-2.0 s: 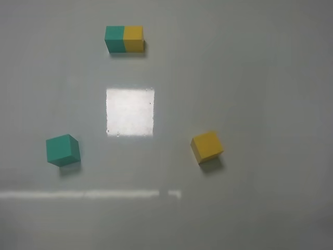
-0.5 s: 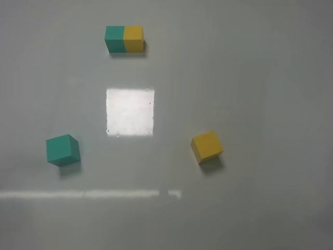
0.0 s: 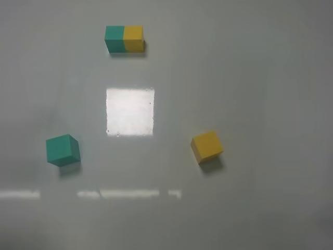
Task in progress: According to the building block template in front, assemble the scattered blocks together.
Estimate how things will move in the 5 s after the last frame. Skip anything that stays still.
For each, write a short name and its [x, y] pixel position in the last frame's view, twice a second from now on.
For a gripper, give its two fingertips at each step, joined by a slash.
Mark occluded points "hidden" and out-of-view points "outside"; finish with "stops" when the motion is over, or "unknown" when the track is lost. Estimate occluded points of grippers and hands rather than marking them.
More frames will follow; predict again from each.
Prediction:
teal cube: [63, 150] [63, 150] [63, 150] [63, 150] [68, 147] [81, 138] [93, 129] [109, 133] [130, 152] [153, 156] [178, 153]
black robot gripper: outside [29, 163]/[20, 113] [49, 167]/[45, 119] [60, 170]/[57, 124] [71, 168]/[70, 126] [86, 157]/[84, 120] [101, 145]/[98, 115] [118, 147]/[115, 121] [139, 167]/[136, 140] [163, 170]/[160, 144] [191, 164]/[187, 138]

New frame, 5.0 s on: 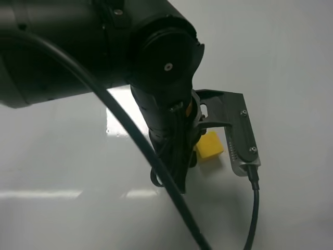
black robot gripper: [194, 163]/[189, 138] [196, 165]/[192, 140] [199, 166]/[194, 141] [200, 164]/[192, 140] [205, 161]/[195, 137] [206, 160]/[196, 137] [207, 159]/[196, 136] [214, 169]/[196, 127] [215, 169]/[197, 127] [218, 164]/[201, 123] [219, 163]/[203, 122]

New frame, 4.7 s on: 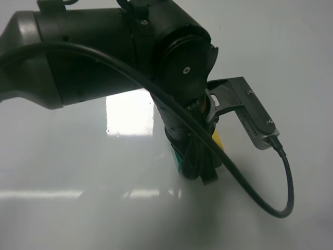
teal cube: [186, 155] [186, 155] [186, 155] [184, 151] [183, 137] [148, 119] [107, 100] [81, 87] [88, 92] [91, 99] [92, 101]
yellow cube: [207, 147] [207, 147] [207, 147] [206, 145] [206, 134] [171, 117] [130, 99] [103, 87] [110, 93] [113, 99] [113, 100]
black robot gripper: [219, 162]/[202, 121] [220, 163]/[204, 123] [220, 164]/[205, 124] [214, 159]/[205, 130] [214, 146]/[209, 121] [176, 130]/[172, 104] [131, 113]/[128, 87] [102, 101]/[100, 76] [109, 106]/[108, 81] [111, 112]/[108, 81] [107, 98]/[103, 56]

